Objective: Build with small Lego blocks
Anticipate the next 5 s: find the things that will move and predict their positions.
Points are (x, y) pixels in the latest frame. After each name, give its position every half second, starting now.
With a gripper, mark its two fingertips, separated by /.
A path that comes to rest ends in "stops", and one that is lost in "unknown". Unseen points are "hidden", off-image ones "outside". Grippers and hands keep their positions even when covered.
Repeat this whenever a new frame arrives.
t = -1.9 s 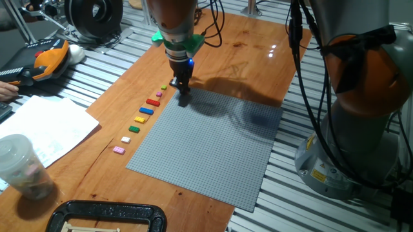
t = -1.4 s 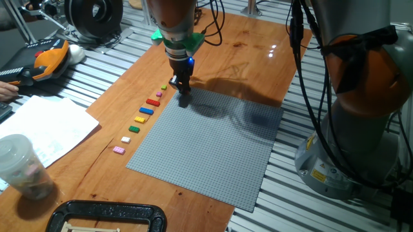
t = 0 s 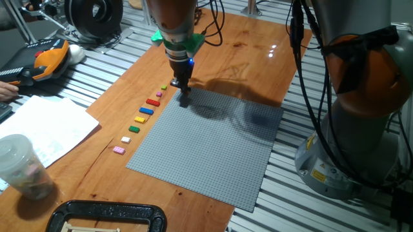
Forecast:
gripper: (185, 90)/(185, 90) (185, 90)/(185, 90) (185, 91)/(185, 91) (185, 91)/(185, 91) (185, 92)/(186, 90) (182, 86)/(184, 85) (177, 84)/(178, 82) (174, 86)/(175, 84) (173, 84)/(174, 83) (177, 81)/(178, 79) (178, 81)/(179, 79)

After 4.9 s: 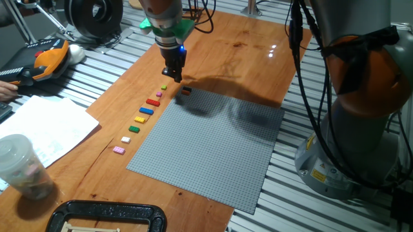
gripper: (178, 81)/(180, 79) (178, 81)/(179, 79) (178, 81)/(179, 79) (171, 81)/(173, 79) (166, 83)/(167, 82) (162, 87)/(166, 82) (162, 88)/(165, 83) (163, 89)/(166, 84) (164, 88)/(166, 86) stops

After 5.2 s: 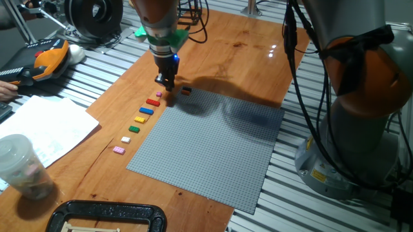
lime green Lego brick: (170, 88) (173, 90) (176, 92) (178, 93) (178, 93) (178, 93) (177, 93) (180, 94) stops
gripper: (169, 89)/(171, 86) (173, 91)/(175, 88) (177, 93)/(179, 90) (178, 94)/(180, 91) (178, 94)/(180, 91) (178, 94)/(180, 91) (178, 94)/(180, 91) (180, 95)/(182, 92) stops

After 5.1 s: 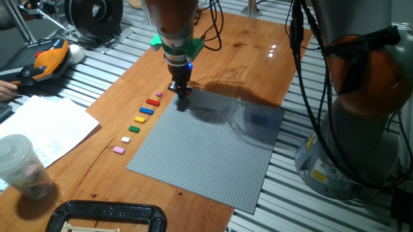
gripper: (182, 96)/(184, 93) (181, 97)/(183, 94) (181, 98)/(183, 95) (181, 98)/(185, 92) (181, 97)/(185, 91) (182, 96)/(183, 94) (182, 97)/(183, 95) (183, 96)/(184, 94) (178, 92)/(180, 90) (175, 89)/(176, 88) (174, 88)/(175, 86)

